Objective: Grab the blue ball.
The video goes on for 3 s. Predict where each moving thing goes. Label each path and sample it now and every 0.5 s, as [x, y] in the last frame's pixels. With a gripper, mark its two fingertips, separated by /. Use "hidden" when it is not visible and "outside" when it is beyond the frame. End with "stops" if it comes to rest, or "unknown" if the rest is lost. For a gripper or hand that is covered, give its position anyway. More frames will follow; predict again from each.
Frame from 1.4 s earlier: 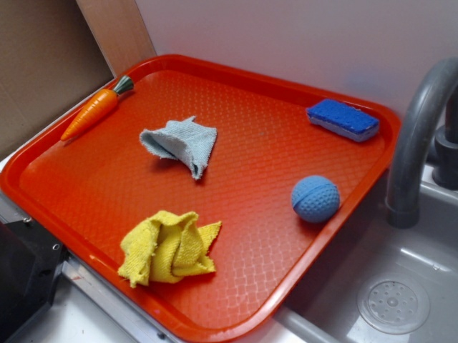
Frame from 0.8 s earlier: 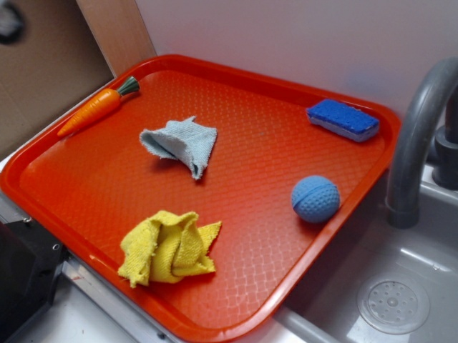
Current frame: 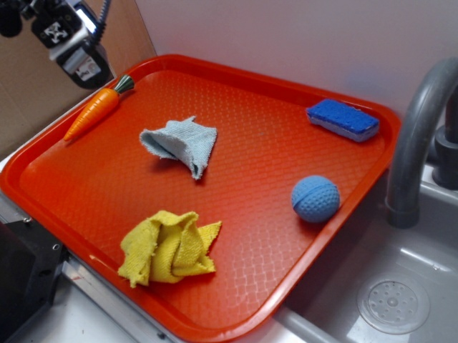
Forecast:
blue dimpled ball: [316, 199] [316, 199] [316, 199] [317, 198] [309, 181] [275, 147] [241, 112]
robot's right gripper: [109, 26]/[117, 53] [159, 67]/[165, 101] [234, 125]/[241, 165] [304, 167]/[306, 214] [354, 182]/[360, 229] [347, 186]/[354, 221] [260, 93]/[274, 112]

